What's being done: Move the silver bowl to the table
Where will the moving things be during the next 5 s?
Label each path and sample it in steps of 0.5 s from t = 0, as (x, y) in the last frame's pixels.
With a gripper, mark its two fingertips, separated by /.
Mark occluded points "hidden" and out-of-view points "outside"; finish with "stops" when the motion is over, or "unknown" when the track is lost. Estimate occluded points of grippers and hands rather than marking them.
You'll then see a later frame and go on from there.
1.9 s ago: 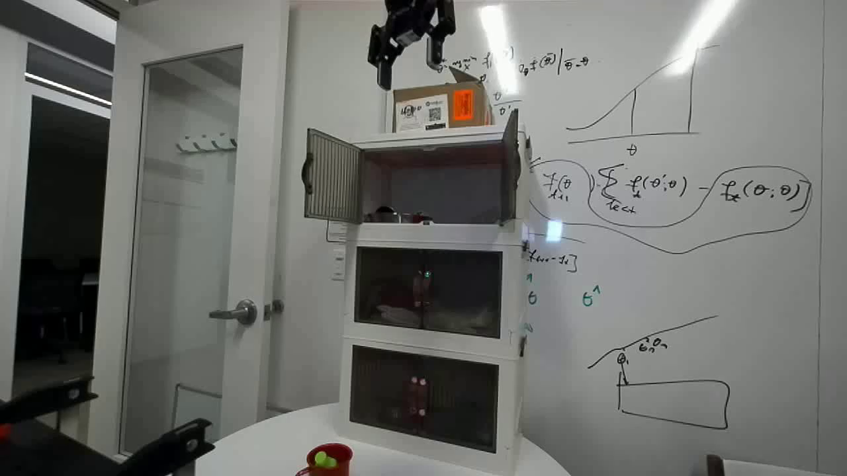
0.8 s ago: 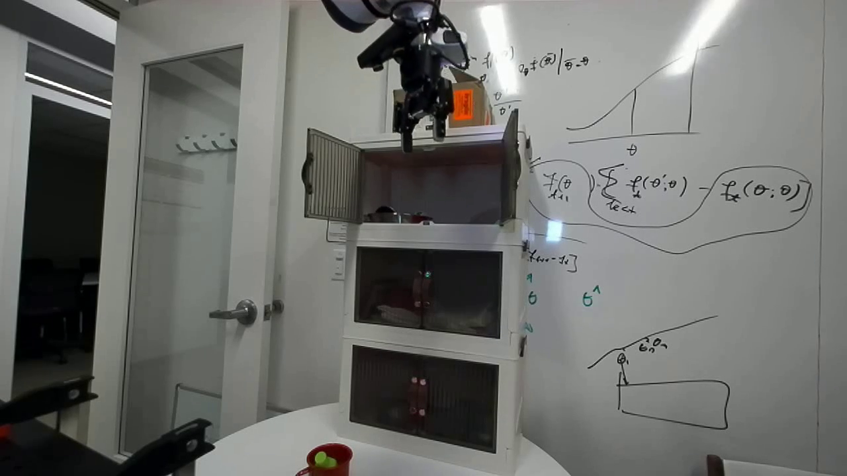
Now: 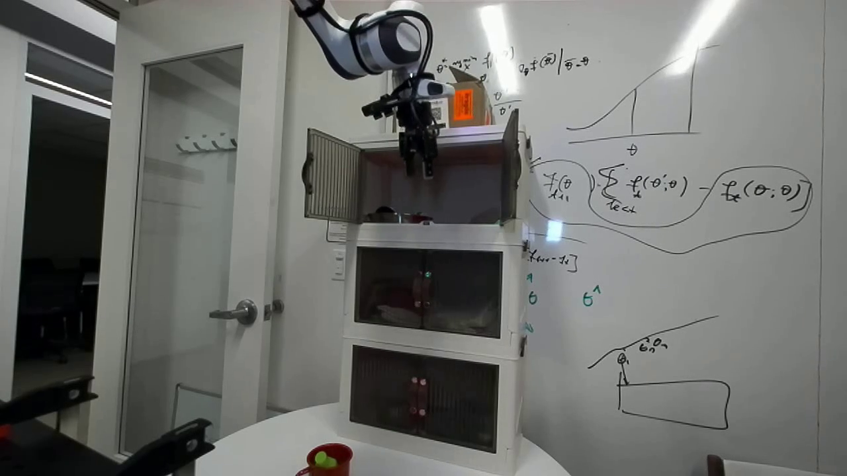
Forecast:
gripper: (430, 180)/(413, 178) (429, 186)/(413, 181) (423, 199)/(410, 193) (418, 216)/(408, 207) (421, 216)/(412, 205) (416, 216)/(410, 203) (411, 222)/(406, 209) (411, 223)/(409, 218) (411, 219)/(410, 217) (416, 216)/(416, 214) (431, 205)/(431, 204)

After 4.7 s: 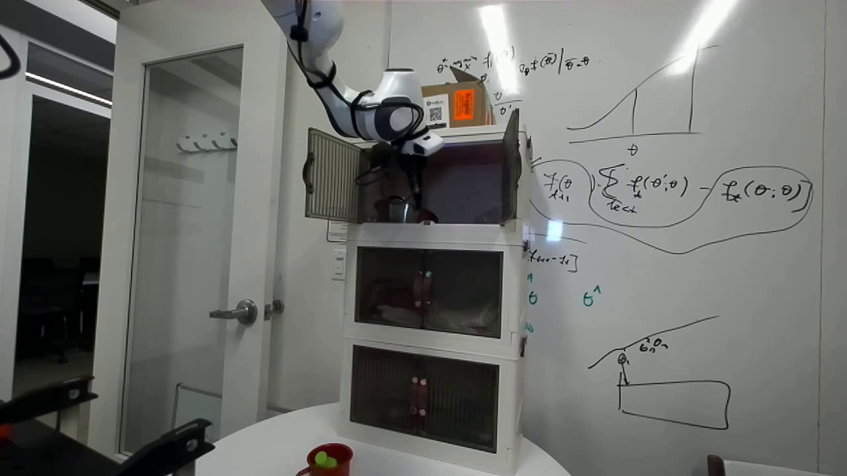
gripper: (421, 211)/(420, 209) (432, 205)/(432, 203) (428, 204)/(427, 202) (411, 215)/(411, 213) (391, 225)/(392, 218) (389, 227)/(390, 216) (391, 230)/(391, 228) (401, 224)/(401, 223) (413, 210)/(413, 210) (417, 206)/(417, 206) (405, 214)/(406, 209)

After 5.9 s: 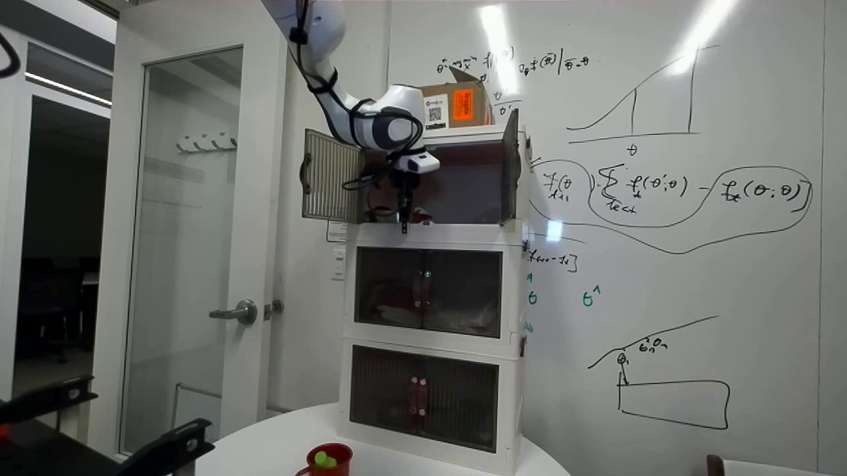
silver bowl: (397, 219) (397, 220) (397, 221) (397, 221) (397, 221) (397, 221) (397, 220) (399, 219) (403, 216) (410, 210) (420, 205)
gripper: (406, 235)/(406, 222) (409, 229)/(407, 219) (409, 226)/(407, 216) (411, 224)/(409, 213) (411, 223)/(409, 209) (410, 224)/(409, 213) (402, 229)/(401, 226) (399, 229)/(399, 228) (403, 224)/(403, 223) (403, 216)/(404, 215) (413, 205)/(414, 204)

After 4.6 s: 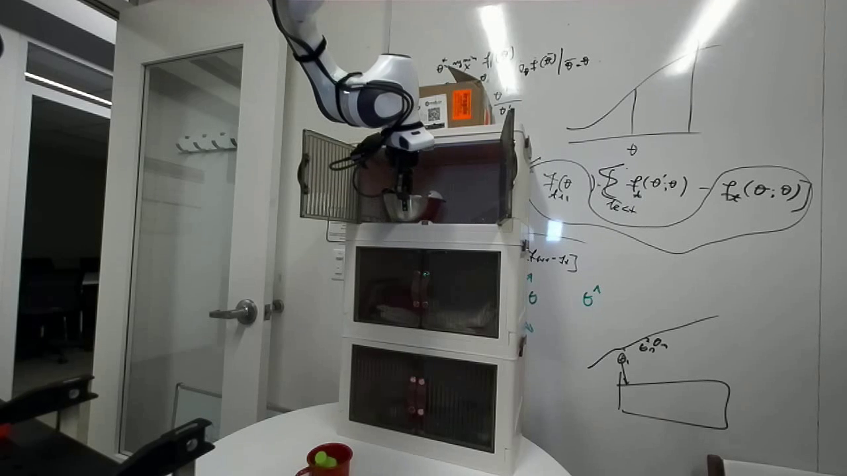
silver bowl: (412, 209) (422, 204) (431, 198) (433, 215) (439, 253) (445, 279) (454, 301) (465, 323) (464, 387) (450, 429) (435, 465)
gripper: (407, 213)/(407, 212) (415, 202)/(416, 201) (425, 193)/(426, 192) (409, 212)/(410, 211) (402, 256)/(404, 255) (415, 292)/(417, 291) (416, 291)/(418, 290) (423, 319)/(425, 318) (432, 388)/(434, 386) outside outside

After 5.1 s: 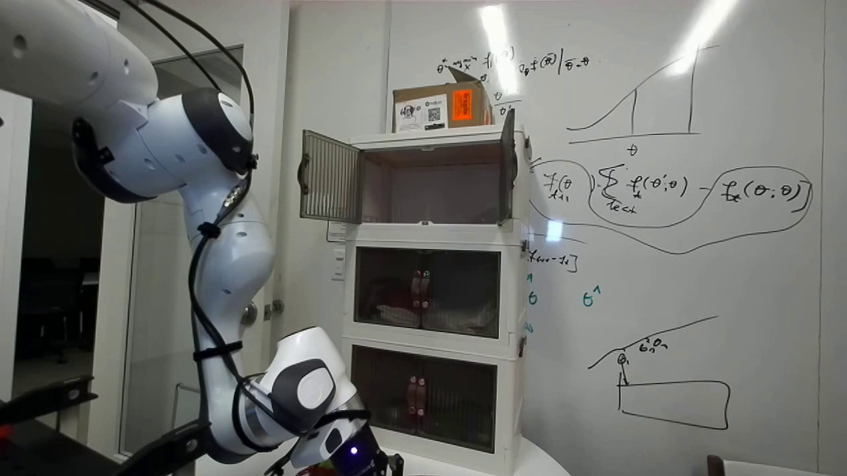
gripper: outside outside outside/(392, 473) (336, 473)/(378, 447) (351, 425)/(397, 418) (361, 351)/(404, 356) (365, 294)/(407, 299) (355, 268)/(399, 268) (345, 248)/(391, 246) stops

